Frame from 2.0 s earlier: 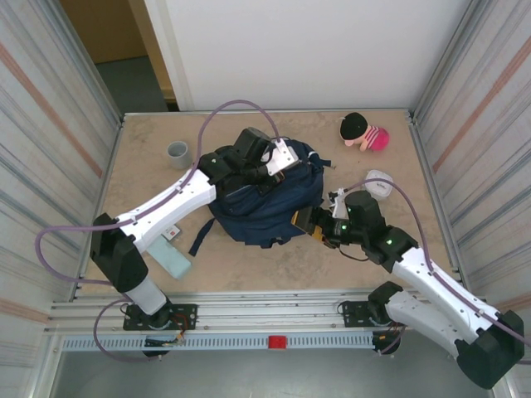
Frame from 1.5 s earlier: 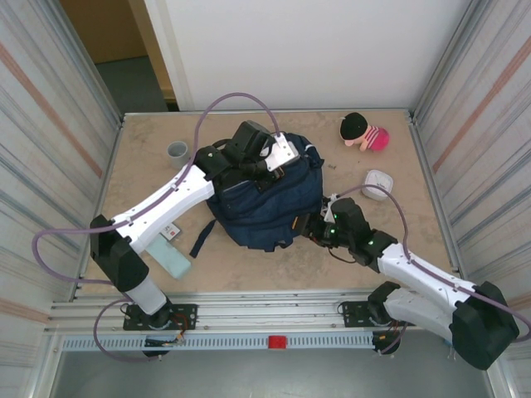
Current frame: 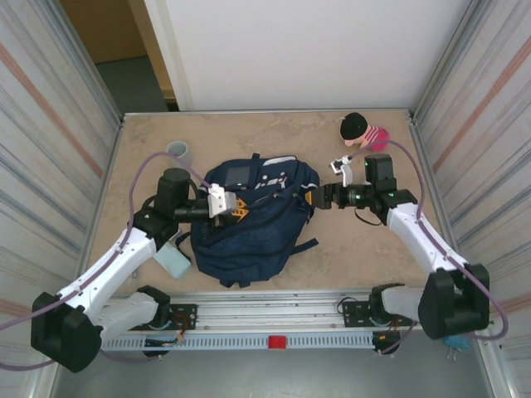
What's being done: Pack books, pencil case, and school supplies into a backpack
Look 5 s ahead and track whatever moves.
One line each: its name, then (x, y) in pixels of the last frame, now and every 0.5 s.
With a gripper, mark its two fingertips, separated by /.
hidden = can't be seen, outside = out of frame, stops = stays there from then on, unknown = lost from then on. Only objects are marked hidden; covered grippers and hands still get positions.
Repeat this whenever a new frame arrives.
robot's left gripper: (247, 208)/(248, 209) (247, 209)/(247, 210) (244, 205)/(244, 206) (244, 205)/(245, 206) (241, 200)/(241, 201) (247, 200)/(247, 201) (253, 199)/(253, 200) stops
robot's right gripper: (307, 196)/(319, 193) (293, 194)/(301, 189) (293, 200)/(296, 197) (292, 200)/(295, 197) (293, 196)/(294, 196) (293, 201)/(293, 201) (288, 203)/(291, 202) (294, 199)/(294, 199) (293, 200)/(303, 198) (291, 204)/(298, 197) (294, 198)/(295, 198)

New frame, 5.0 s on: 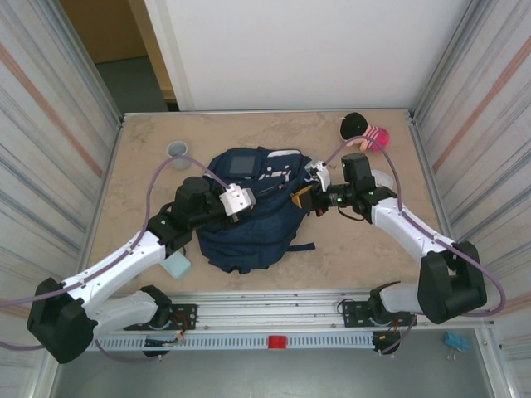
navy blue backpack: (254, 207) (255, 207) (259, 206) (260, 205) (261, 205) (262, 200) (264, 201) (265, 203) (267, 204) (273, 198) (278, 194)
robot's left gripper: (251, 197)/(252, 197) (254, 197)/(254, 197) (260, 196)/(261, 197) (261, 196)/(261, 197) (261, 194)/(261, 195) (270, 188)/(270, 189) (270, 197)/(270, 198) (270, 203)/(271, 204) (269, 204)/(269, 205) (248, 178)/(259, 190) (257, 206)/(272, 217)
robot's right gripper: (294, 198)/(295, 198) (291, 204)/(292, 204) (288, 205)/(292, 203) (290, 203)/(294, 202) (296, 203)/(297, 203) (286, 212)/(288, 212) (303, 198)/(313, 203) (294, 190)/(302, 203) (292, 194)/(293, 194) stops

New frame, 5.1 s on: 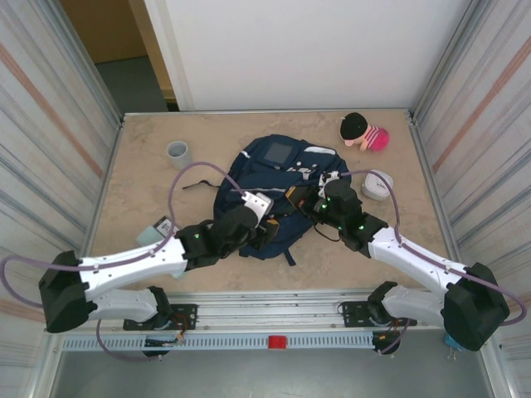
robot's left gripper: (258, 211)/(273, 220) (260, 211)/(271, 216) (264, 216)/(275, 220) (256, 224)/(256, 224) (247, 215)/(262, 219) (256, 221)/(270, 225) (254, 223)/(267, 226) (260, 229)/(273, 231) (268, 225)/(277, 227) (272, 223)/(275, 224) (268, 223)/(268, 223)

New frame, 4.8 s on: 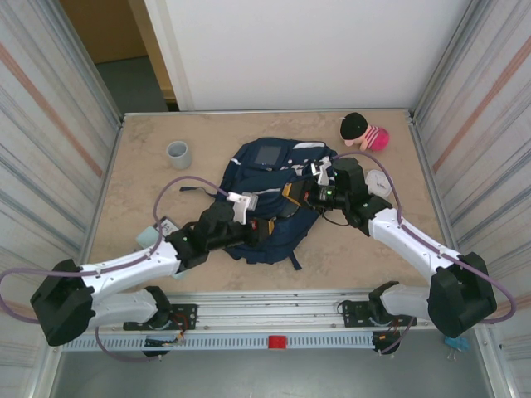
navy blue backpack: (274, 197) (274, 198) (273, 198) (273, 199) (275, 199) (277, 200) (281, 198) (280, 199) (279, 200) (277, 204) (286, 205)
robot's left gripper: (271, 223)/(271, 223) (252, 224)/(252, 225) (243, 231)/(251, 232) (245, 225)/(256, 227) (250, 227)/(250, 227) (261, 227)/(261, 227) (261, 222)/(261, 222) (253, 227)/(253, 227) (254, 226)/(254, 226) (233, 212)/(233, 212) (242, 203)/(242, 203)
robot's right gripper: (285, 192)/(285, 192) (291, 190)/(291, 190) (284, 193)/(287, 199) (284, 193)/(287, 198) (288, 192)/(290, 197) (280, 197)/(286, 207) (287, 197)/(288, 199) (285, 191)/(290, 199) (288, 195)/(289, 197) (293, 184)/(294, 186) (301, 173)/(303, 175)

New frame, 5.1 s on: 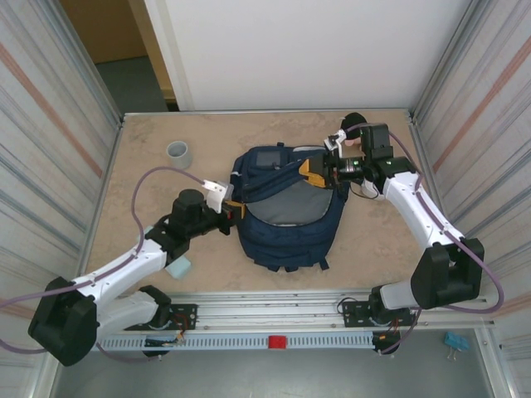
navy blue backpack: (289, 206) (289, 207) (289, 210) (287, 212) (286, 212) (285, 213) (278, 196) stops
robot's left gripper: (243, 205)/(243, 205) (258, 223)/(258, 223) (246, 210)/(246, 210) (241, 199)/(241, 200) (235, 191)/(240, 193) (207, 196)/(222, 193) (202, 206)/(217, 201) (203, 207)/(219, 202) (199, 211)/(215, 205) (189, 220)/(211, 210) (159, 255)/(180, 233)
robot's right gripper: (301, 170)/(304, 176) (290, 180)/(296, 190) (301, 177)/(302, 178) (302, 173)/(302, 174) (304, 171)/(305, 172) (286, 163)/(287, 163) (282, 181)/(290, 188) (302, 197)/(315, 203) (273, 190)/(285, 193) (280, 197)/(293, 200) (265, 187)/(279, 184)

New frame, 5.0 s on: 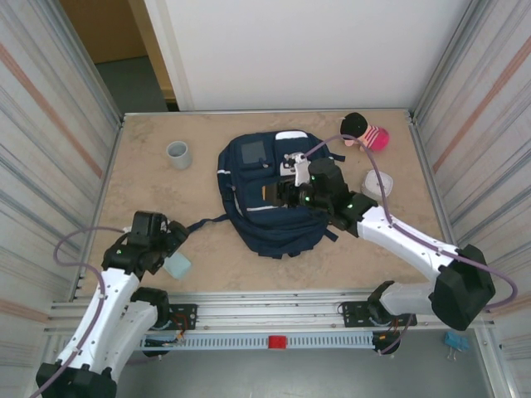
light blue pencil case: (164, 252) (164, 252) (165, 251) (170, 248) (176, 245) (190, 233) (214, 208) (233, 200) (252, 191) (275, 182) (313, 175)
robot's left gripper: (159, 256)/(180, 233) (152, 272)/(171, 246) (159, 263)/(176, 238) (164, 262)/(177, 242) (167, 260)/(178, 243) (187, 243)/(198, 226) (217, 217)/(224, 200) (229, 212)/(234, 194) (234, 213)/(239, 195) (225, 197)/(249, 184) (272, 191)/(287, 210)
robot's right gripper: (265, 188)/(278, 185) (260, 200)/(273, 197) (261, 200)/(274, 197) (261, 200)/(274, 197) (264, 198)/(277, 195) (268, 198)/(279, 198) (254, 220)/(263, 221) (244, 225)/(254, 226) (247, 221)/(253, 221) (305, 185)/(309, 187) (367, 178)/(369, 183)

